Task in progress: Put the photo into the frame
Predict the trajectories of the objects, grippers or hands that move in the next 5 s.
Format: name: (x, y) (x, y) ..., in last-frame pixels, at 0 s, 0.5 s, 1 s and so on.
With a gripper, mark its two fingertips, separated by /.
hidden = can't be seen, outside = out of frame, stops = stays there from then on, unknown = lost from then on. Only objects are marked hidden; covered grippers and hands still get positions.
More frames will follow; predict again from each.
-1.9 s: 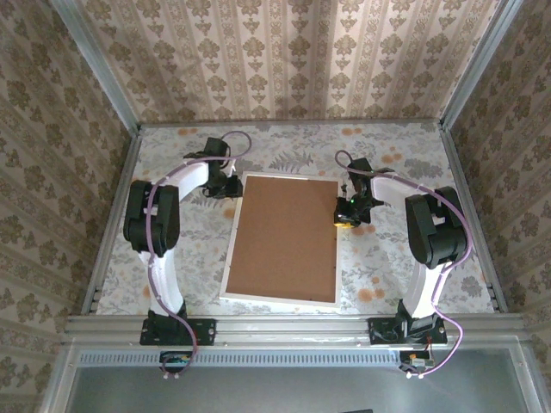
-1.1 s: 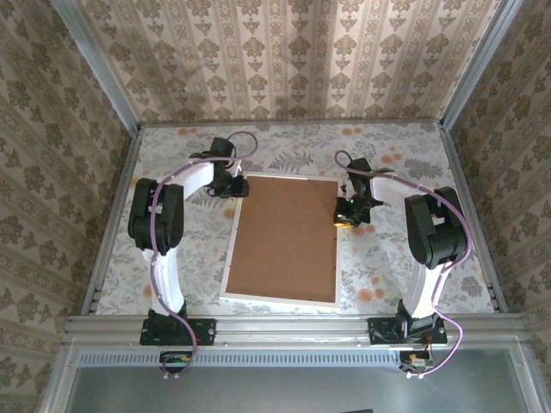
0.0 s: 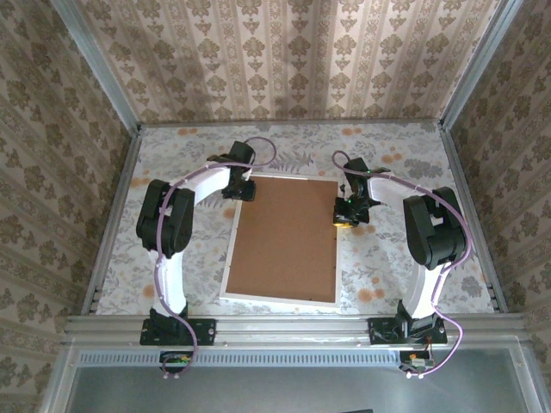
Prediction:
robot's left gripper: (240, 196)/(250, 198) (233, 194)/(244, 194) (230, 201)/(239, 200) (232, 198)/(241, 196) (235, 198)/(245, 196) (238, 197)/(250, 197) (238, 197)/(251, 199) (236, 196)/(249, 199) (217, 211)/(230, 210) (222, 224)/(231, 223) (225, 229)/(233, 228)

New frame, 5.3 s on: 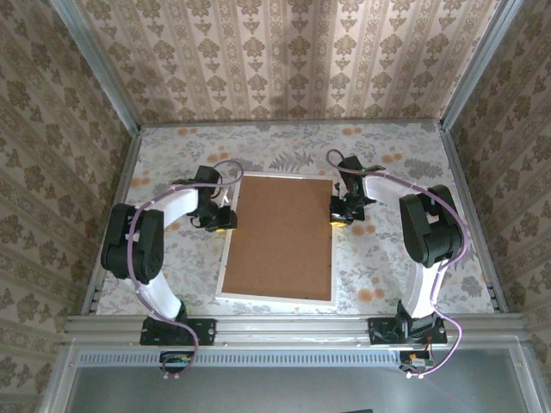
robot's left gripper: (226, 229)/(234, 228) (229, 229)/(239, 228) (229, 230)/(241, 230) (229, 230)/(243, 233) (229, 230)/(243, 229) (229, 230)/(243, 234) (222, 232)/(237, 231) (210, 252)/(223, 249) (211, 264)/(222, 263) (212, 272)/(222, 270) (213, 271)/(223, 270)

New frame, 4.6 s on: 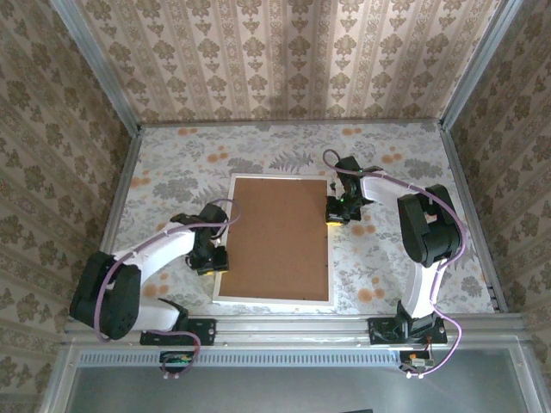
robot's left gripper: (213, 272)/(223, 270) (213, 271)/(224, 270) (215, 270)/(226, 270) (220, 271)/(233, 272) (220, 272)/(235, 274) (219, 267)/(234, 269) (219, 247)/(233, 246) (226, 243)/(231, 242) stops
robot's right gripper: (330, 222)/(332, 223) (330, 222)/(332, 223) (330, 222)/(332, 222) (329, 222)/(331, 222) (329, 222)/(331, 222) (329, 221)/(333, 222) (328, 206)/(342, 206) (285, 262)/(294, 253) (261, 296)/(265, 288) (260, 292)/(262, 289) (260, 291)/(261, 290)

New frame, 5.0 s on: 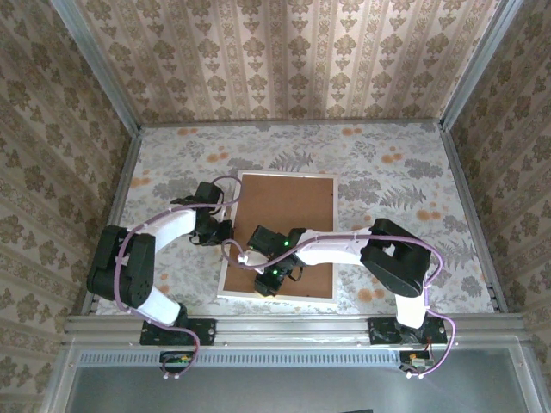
white picture frame: (282, 235) (282, 235) (282, 234) (283, 233) (283, 231) (282, 226) (282, 221) (281, 216) (281, 216) (281, 215) (277, 213)
robot's left gripper: (227, 241)/(230, 241) (227, 241)/(230, 241) (227, 241)/(230, 241) (228, 240)/(231, 240) (223, 239)/(234, 237) (222, 221)/(237, 219) (256, 218)/(272, 225) (315, 259)/(318, 277) (308, 266)/(310, 280) (312, 268)/(312, 272) (306, 264)/(306, 265)
robot's right gripper: (260, 291)/(261, 290) (261, 291)/(261, 290) (262, 289)/(262, 289) (267, 284)/(268, 283) (298, 225)/(312, 220) (333, 214)/(348, 215) (332, 206)/(333, 206) (326, 193)/(332, 194) (329, 191)/(342, 194) (341, 220)/(357, 224) (333, 246)/(350, 253)

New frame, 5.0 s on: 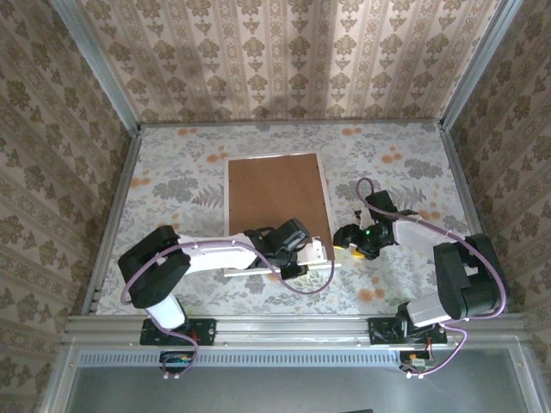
white picture frame: (277, 213) (270, 207) (264, 206) (261, 204) (261, 203) (261, 203) (260, 202) stops
robot's left gripper: (306, 264)/(306, 266) (308, 261)/(308, 262) (302, 249)/(305, 261) (276, 252)/(280, 268) (271, 257)/(273, 271) (277, 259)/(277, 260) (282, 255)/(282, 256) (283, 251)/(284, 257) (272, 252)/(273, 266) (277, 253)/(277, 254) (279, 251)/(279, 251)
robot's right gripper: (333, 246)/(350, 253) (318, 242)/(327, 250) (318, 242)/(323, 245) (319, 241)/(327, 244) (318, 241)/(326, 245) (314, 239)/(328, 245) (305, 245)/(318, 253) (307, 243)/(312, 247) (308, 242)/(314, 246) (310, 243)/(320, 249) (308, 241)/(321, 248)

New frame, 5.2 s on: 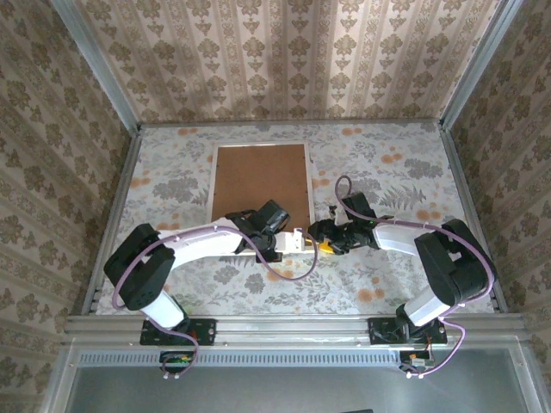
white picture frame: (262, 197) (262, 197) (260, 192) (258, 187) (258, 181) (258, 159) (255, 148) (257, 176) (270, 189) (274, 196) (274, 196)
robot's left gripper: (280, 250)/(280, 250) (280, 250)/(280, 250) (278, 239)/(279, 253) (275, 223)/(277, 246) (278, 210)/(278, 214) (267, 155)/(272, 160) (225, 133)/(229, 131) (221, 184)/(222, 179) (234, 220)/(237, 208) (211, 246)/(224, 222) (165, 203)/(197, 194)
robot's right gripper: (306, 238)/(318, 246) (301, 236)/(311, 244) (303, 236)/(306, 239) (301, 227)/(304, 231) (303, 213)/(309, 222) (355, 143)/(367, 152) (356, 159)/(372, 166) (337, 177)/(353, 184) (330, 189)/(347, 196) (330, 194)/(351, 202) (372, 185)/(404, 189)

